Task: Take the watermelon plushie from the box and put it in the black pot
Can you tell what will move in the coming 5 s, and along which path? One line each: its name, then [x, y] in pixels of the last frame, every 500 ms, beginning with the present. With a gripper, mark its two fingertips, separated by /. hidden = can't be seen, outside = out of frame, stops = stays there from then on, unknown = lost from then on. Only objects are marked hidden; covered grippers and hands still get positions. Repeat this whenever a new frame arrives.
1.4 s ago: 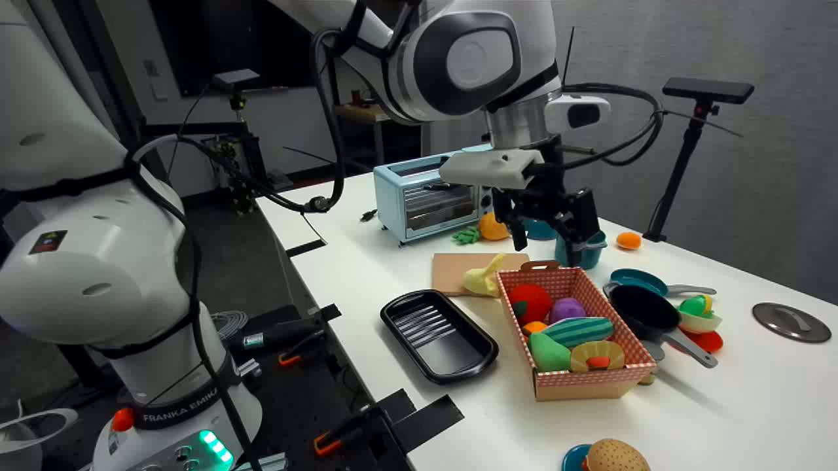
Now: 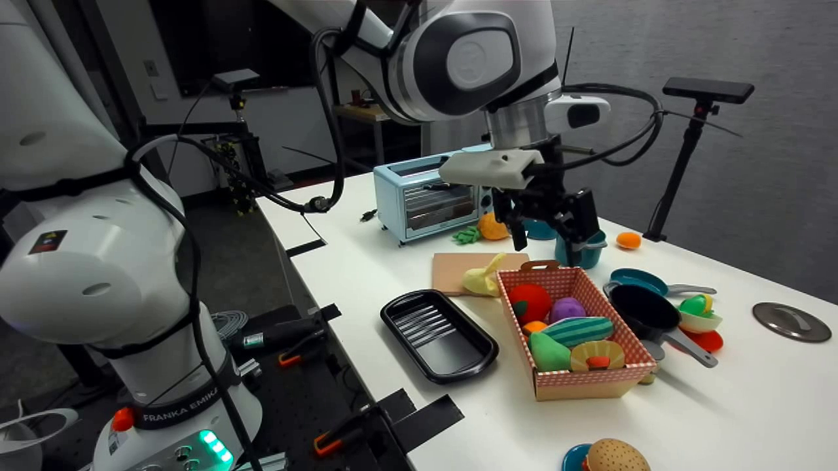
watermelon slice plushie: [577, 336] [577, 336] [577, 336] [577, 336] [577, 336] [577, 336] [577, 336] [576, 327] [576, 295] [590, 258] [622, 244]
gripper: [574, 263]/[524, 249] [574, 264]/[524, 250] [573, 274]/[523, 259] [589, 285]/[538, 269] [613, 298]/[561, 282] [621, 323]/[570, 306] [614, 344]/[573, 329] [604, 332]/[590, 326] [603, 303]/[597, 300] [622, 263]/[617, 260] [660, 239]/[654, 236]

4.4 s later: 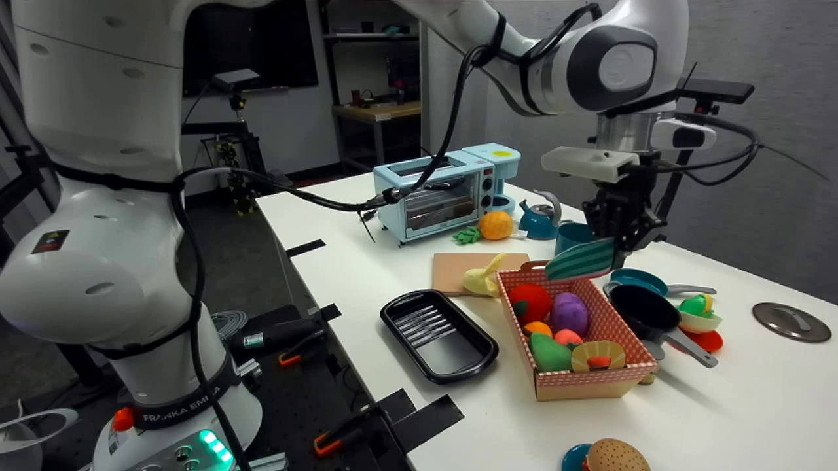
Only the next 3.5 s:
watermelon slice plushie: [584, 260] [616, 246] [645, 237] [658, 262] [685, 307] [710, 336] [734, 345] [759, 355]
gripper: [616, 271]/[610, 268] [653, 240]/[647, 238] [684, 243]/[677, 241] [697, 271]/[690, 268] [706, 302]/[675, 288] [719, 317]/[665, 293] [727, 323]/[669, 298] [727, 323]/[669, 298]

